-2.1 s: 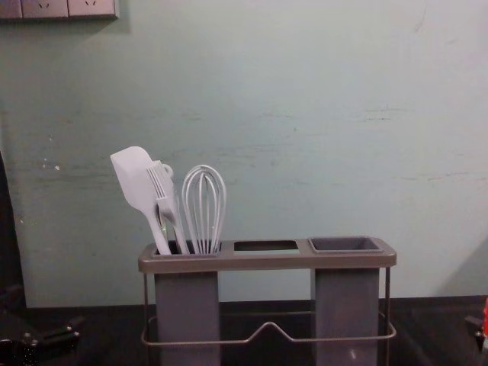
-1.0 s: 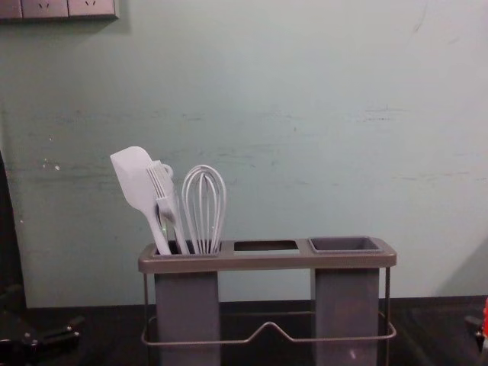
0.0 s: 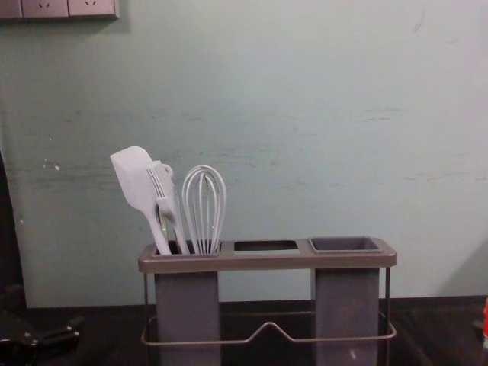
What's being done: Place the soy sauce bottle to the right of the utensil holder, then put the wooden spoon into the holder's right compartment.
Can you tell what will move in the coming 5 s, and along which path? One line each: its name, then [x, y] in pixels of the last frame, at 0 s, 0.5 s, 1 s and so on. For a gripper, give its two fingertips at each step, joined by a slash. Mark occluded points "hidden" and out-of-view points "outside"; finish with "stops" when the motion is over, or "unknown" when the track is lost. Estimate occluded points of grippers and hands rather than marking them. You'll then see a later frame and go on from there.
soy sauce bottle with red cap: [486, 336] [486, 336] [486, 336] [486, 336] [486, 336] [486, 336] [486, 336] hidden hidden [469, 319] [451, 308]
right gripper: [474, 326]/[486, 297] outside outside outside [470, 336]/[486, 309] [467, 336]/[486, 309] [470, 329]/[486, 319] outside outside [454, 273]/[481, 267] [431, 251]/[464, 245]

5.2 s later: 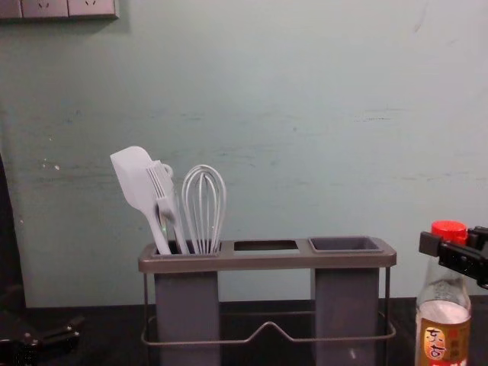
soy sauce bottle with red cap: [445, 303] [435, 304] [426, 305] [422, 306] stops
right gripper: [422, 242]/[457, 236] [413, 246]/[448, 240] [404, 249]/[439, 243] [405, 241]/[446, 226] [414, 226]/[464, 194] [411, 268]/[468, 220] [426, 329]/[486, 286] [425, 330]/[486, 290] outside outside outside

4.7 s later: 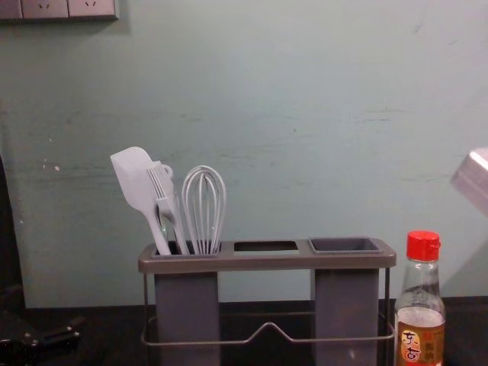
wooden spoon: hidden hidden hidden hidden hidden hidden [369, 363] [404, 305] [471, 233] [477, 230] [467, 208]
right gripper: outside outside outside outside outside outside [339, 364]/[404, 364] [335, 296]/[398, 250] [431, 248]/[486, 200] [444, 242]/[486, 196] [420, 202]/[477, 150]

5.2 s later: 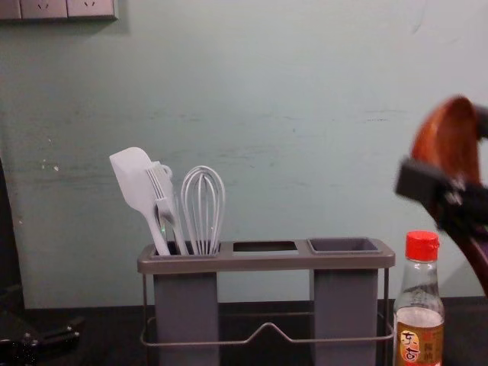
wooden spoon: [459, 194] [399, 133] [349, 95] [340, 148] [332, 202] [335, 232] [332, 243] [325, 242] [319, 241] stops
right gripper: [400, 178]/[469, 120] [352, 91]/[411, 54] [311, 33]/[363, 10] [303, 89]/[353, 63] [294, 145]/[343, 115] [300, 179]/[349, 149] [313, 166]/[366, 133] [331, 121]/[391, 83] [349, 76]/[417, 33] [427, 98]/[460, 58] outside

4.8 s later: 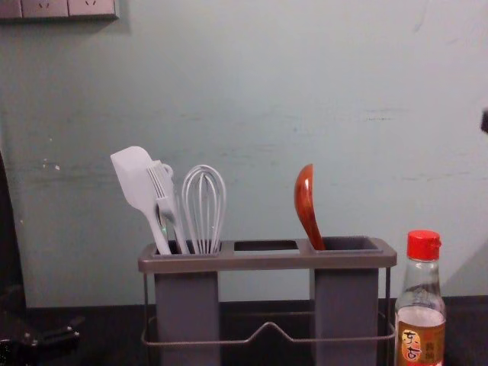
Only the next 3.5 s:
right gripper: [483, 120]/[486, 84] outside [486, 287]/[486, 259] stops

